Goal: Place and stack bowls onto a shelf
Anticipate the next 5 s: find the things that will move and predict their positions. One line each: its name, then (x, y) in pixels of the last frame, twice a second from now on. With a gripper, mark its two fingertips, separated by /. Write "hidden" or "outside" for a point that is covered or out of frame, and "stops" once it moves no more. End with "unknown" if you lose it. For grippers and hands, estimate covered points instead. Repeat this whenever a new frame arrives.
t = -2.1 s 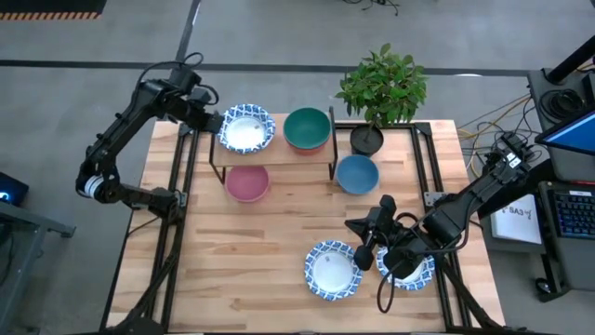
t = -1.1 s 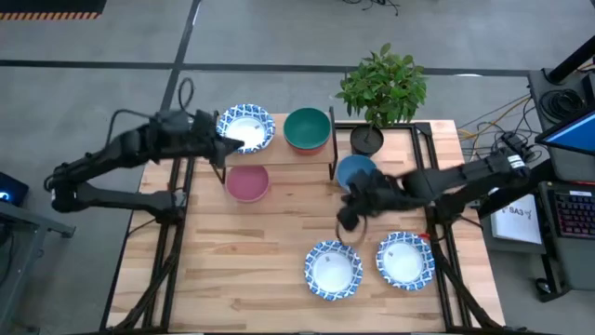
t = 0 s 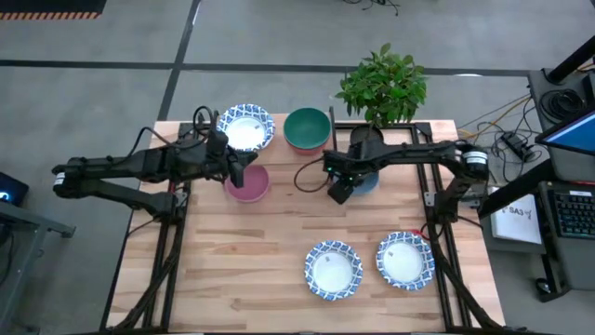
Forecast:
blue bowl: (357, 174) (358, 174) (359, 181) (351, 182) (337, 157) (324, 132) (314, 119) (312, 126) (310, 131) (311, 128) (312, 126)
robot's left gripper: (257, 154)/(257, 154) (256, 152)/(256, 152) (256, 151)/(256, 151) (256, 150)/(256, 150) (255, 148)/(255, 148) (256, 148)/(256, 148) (257, 148)/(257, 148) (263, 149)/(263, 149) (276, 141)/(276, 141) (295, 129)/(295, 129) (301, 133)/(301, 133)
robot's right gripper: (344, 186)/(350, 179) (344, 189)/(349, 183) (349, 191)/(349, 191) (344, 217)/(344, 217) (314, 182)/(314, 182) (317, 147)/(317, 147) (312, 142)/(312, 139) (308, 140)/(310, 132) (322, 126)/(323, 126) (319, 150)/(320, 149) (321, 152)/(321, 152)

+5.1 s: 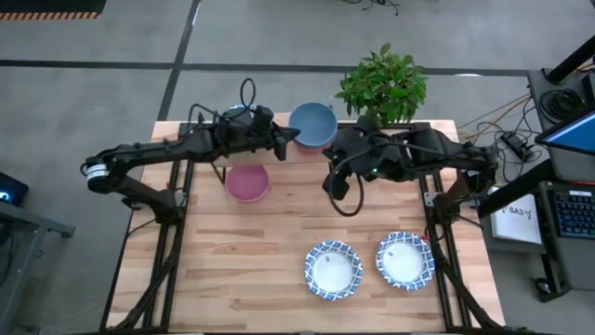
blue-patterned white paper bowl: (333, 270) (333, 270) (333, 270) (333, 270) (333, 270) (325, 271) (306, 264) (285, 254) (272, 220) (249, 145) (241, 124)
robot's left gripper: (299, 131)/(299, 131) (264, 175)/(264, 175) (270, 211)/(270, 211) (269, 234)/(269, 234) (270, 243)/(270, 243) (285, 243)/(285, 243) (285, 235)/(287, 239) (280, 229)/(282, 237) (273, 219)/(273, 219) (243, 132)/(243, 132) (225, 109)/(225, 109)
robot's right gripper: (323, 153)/(323, 152) (333, 174)/(333, 174) (348, 217)/(349, 217) (334, 240)/(339, 234) (342, 248)/(348, 240) (334, 249)/(335, 248) (310, 242)/(310, 242) (300, 230)/(300, 230) (301, 223)/(304, 214) (329, 194)/(334, 185) (323, 197)/(329, 189)

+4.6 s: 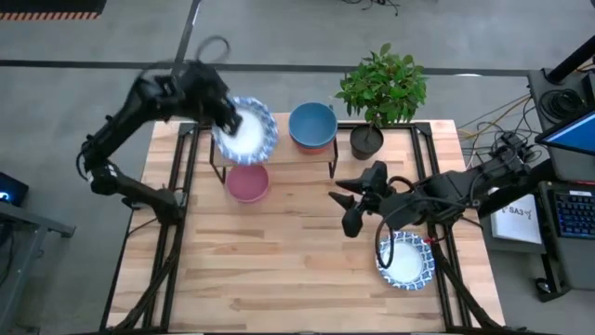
pink bowl: (247, 181) (247, 181) (247, 181) (247, 181) (247, 181) (247, 181) (247, 181) (247, 181) (252, 180) (265, 177) (277, 173)
robot's left gripper: (235, 119)/(235, 119) (227, 110)/(227, 110) (228, 109)/(231, 110) (223, 106)/(231, 109) (221, 91)/(229, 96) (246, 147)/(249, 152) (257, 193)/(260, 201) (256, 195)/(258, 203) (252, 199)/(253, 202) (262, 211)/(262, 211) (280, 196)/(281, 196)

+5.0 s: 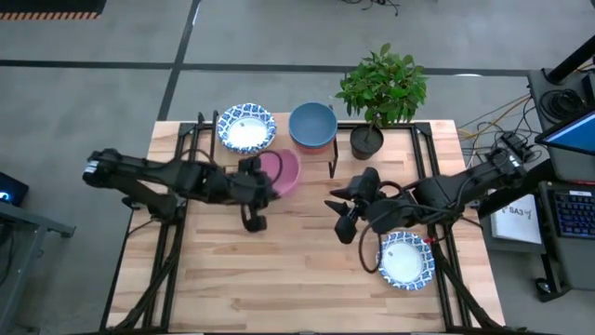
pink bowl: (277, 173) (295, 144) (312, 115) stops
robot's left gripper: (280, 196)/(281, 196) (301, 159)/(301, 159) (314, 139)/(314, 139) (315, 127)/(316, 131) (310, 127)/(312, 135) (321, 134)/(321, 137) (322, 131)/(323, 133) (316, 139)/(316, 141) (318, 125)/(318, 126) (307, 181)/(307, 183) (263, 177)/(264, 179)
robot's right gripper: (325, 201)/(329, 194) (328, 202)/(332, 195) (329, 206)/(332, 199) (329, 206)/(332, 200) (331, 207)/(335, 200) (335, 212)/(338, 206) (336, 211)/(340, 205) (337, 211)/(340, 206) (338, 222)/(340, 218) (359, 258)/(362, 255) (371, 271)/(379, 265)

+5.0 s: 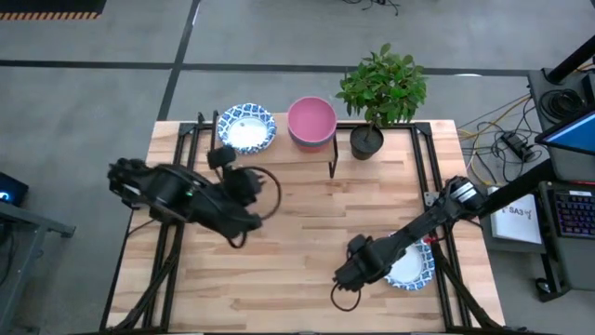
blue-patterned white paper bowl: (405, 261) (402, 263) (387, 253) (327, 197) (267, 140) (257, 131) (248, 121) (240, 114) stops
robot's left gripper: (263, 177)/(264, 179) (225, 156)/(225, 156) (237, 169)/(237, 169) (239, 171)/(239, 171) (189, 146)/(189, 146) (177, 123)/(177, 123) (162, 100)/(162, 100) stops
robot's right gripper: (371, 271)/(379, 265) (377, 267)/(385, 263) (372, 271)/(373, 270) (287, 247)/(287, 247) (269, 169)/(269, 169) (259, 125)/(259, 125) (245, 134)/(245, 134) (250, 136)/(250, 136) (250, 136)/(250, 136) (249, 132)/(249, 132) (249, 135)/(249, 128)

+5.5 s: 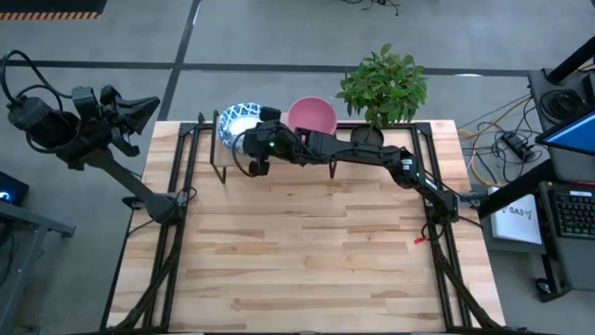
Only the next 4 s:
robot's left gripper: (162, 100)/(162, 100) (164, 102)/(164, 102) (185, 133)/(185, 133) (216, 194)/(216, 194) (204, 187)/(204, 187) (214, 184)/(214, 184) (215, 175)/(215, 175) (218, 169)/(218, 169) (219, 168)/(219, 168)
robot's right gripper: (246, 138)/(248, 130) (237, 143)/(241, 135) (230, 151)/(232, 142) (258, 190)/(259, 179) (285, 198)/(286, 186) (335, 183)/(336, 172) (379, 171)/(381, 161) (412, 164)/(412, 156) (409, 168)/(410, 160)

